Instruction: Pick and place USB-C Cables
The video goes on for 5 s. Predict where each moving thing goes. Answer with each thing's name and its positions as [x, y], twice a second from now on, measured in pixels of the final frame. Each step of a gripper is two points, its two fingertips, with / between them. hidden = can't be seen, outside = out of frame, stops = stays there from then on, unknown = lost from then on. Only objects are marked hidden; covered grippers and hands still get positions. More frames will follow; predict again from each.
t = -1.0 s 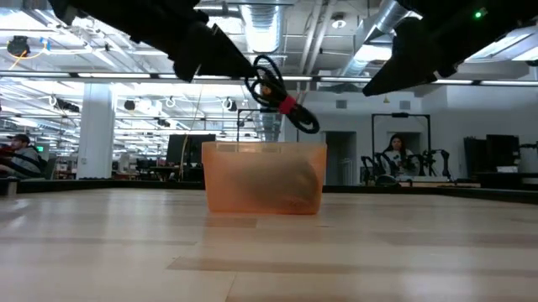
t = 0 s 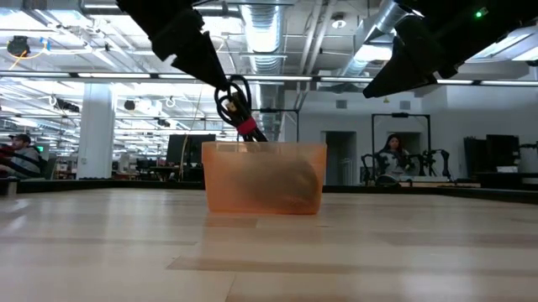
coiled black cable with red strap: [244, 120] [243, 151] [243, 158] [248, 164] stops
robot's left gripper: [227, 88]/[227, 88] [237, 80]/[237, 80] [210, 118]/[212, 120] [233, 105]/[232, 104] [246, 14]/[246, 14] outside outside [157, 14]/[157, 14] [154, 19]/[154, 19] [153, 28]/[153, 28] [144, 38]/[144, 38]
robot's right gripper: [366, 92]/[375, 92] [366, 93]/[376, 92] [366, 94]/[375, 94] [367, 96]/[375, 96] [367, 100]/[369, 103] outside outside outside [422, 13]/[422, 13] [419, 49]/[419, 49] [431, 65]/[429, 67]

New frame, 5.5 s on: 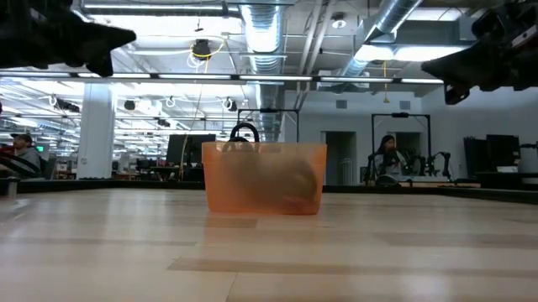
robot's left gripper: [137, 36]/[137, 36] [139, 56]/[138, 56] [142, 71]/[142, 71] stops
robot's right gripper: [425, 63]/[422, 66] [426, 92]/[423, 94] stops

